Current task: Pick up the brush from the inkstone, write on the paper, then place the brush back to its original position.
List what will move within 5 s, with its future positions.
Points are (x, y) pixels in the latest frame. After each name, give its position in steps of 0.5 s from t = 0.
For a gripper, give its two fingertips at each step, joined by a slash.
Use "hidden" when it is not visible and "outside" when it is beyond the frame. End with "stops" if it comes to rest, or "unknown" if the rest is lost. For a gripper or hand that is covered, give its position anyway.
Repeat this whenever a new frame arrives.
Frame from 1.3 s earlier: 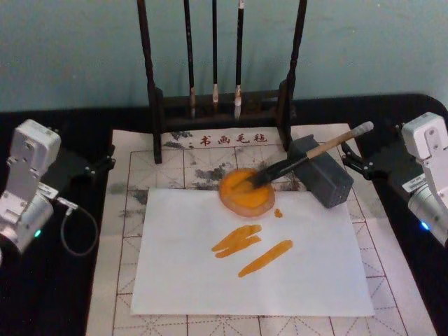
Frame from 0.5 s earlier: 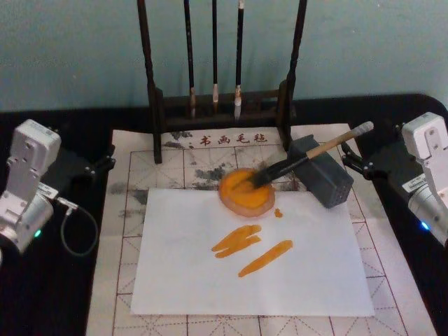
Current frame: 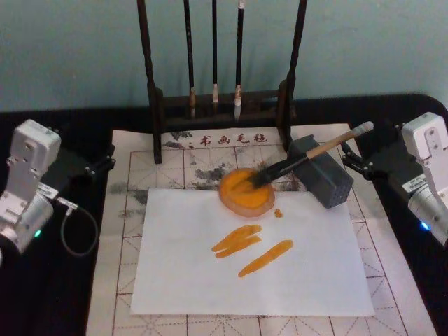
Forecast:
robot's right gripper: (345, 143)/(385, 120) (345, 142)/(386, 120) (353, 141)/(395, 123) (354, 138)/(389, 131) (352, 134)/(377, 140) (344, 128)/(360, 141) (344, 122)/(354, 140) (348, 120)/(355, 139) (347, 117)/(353, 136) stops

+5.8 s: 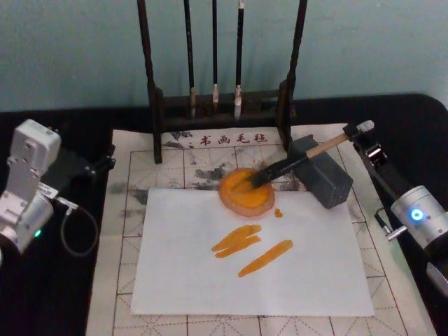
large calligraphy brush with wooden handle: (302, 158) (302, 158) (305, 152) (309, 143) (315, 150) (322, 161) (326, 175) (328, 191) (328, 201) (327, 207) (325, 212)
robot's right gripper: (350, 126)/(351, 130) (350, 126)/(351, 130) (354, 122)/(355, 127) (364, 110)/(365, 114) (370, 108)/(371, 111) (371, 119)/(372, 121) (373, 134)/(375, 136) (372, 147)/(373, 148) (369, 153)/(370, 153) (368, 157)/(369, 157) (364, 165)/(365, 165)

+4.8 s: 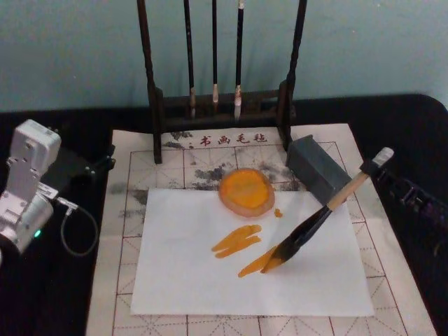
large calligraphy brush with wooden handle: (326, 211) (324, 215) (327, 214) (334, 211) (343, 206) (354, 202) (361, 198) (366, 195) (376, 178) (369, 172) (358, 162)
robot's right gripper: (366, 162)/(367, 162) (362, 167)/(364, 167) (366, 165)/(368, 165) (374, 163)/(376, 163) (384, 160)/(386, 160) (396, 156)/(398, 157) (404, 154)/(407, 154) (410, 151)/(412, 152) (424, 137)/(425, 138) (420, 130)/(422, 132) (411, 122)/(412, 124)

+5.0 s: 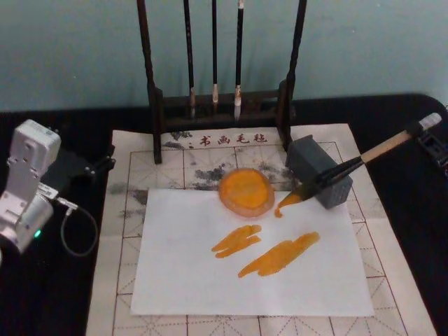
large calligraphy brush with wooden handle: (358, 162) (339, 150) (326, 149) (316, 149) (311, 152) (306, 154) (302, 156) stops
robot's right gripper: (411, 122)/(412, 124) (391, 113)/(392, 116) (376, 113)/(377, 116) (364, 114)/(366, 117) (357, 115)/(358, 118) (350, 120)/(351, 123) (348, 122)/(349, 126) (348, 123)/(350, 126) (348, 122)/(350, 126) (345, 117)/(351, 128) (345, 115)/(353, 131)

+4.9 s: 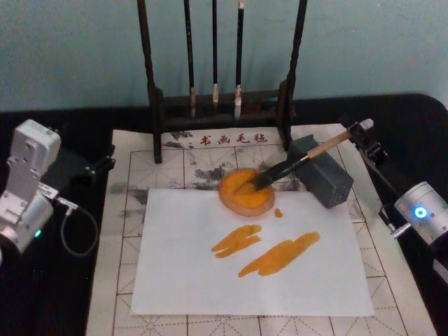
robot's right gripper: (345, 115)/(353, 131) (345, 115)/(353, 131) (355, 125)/(368, 136) (372, 148)/(402, 146) (363, 157)/(402, 145) stops

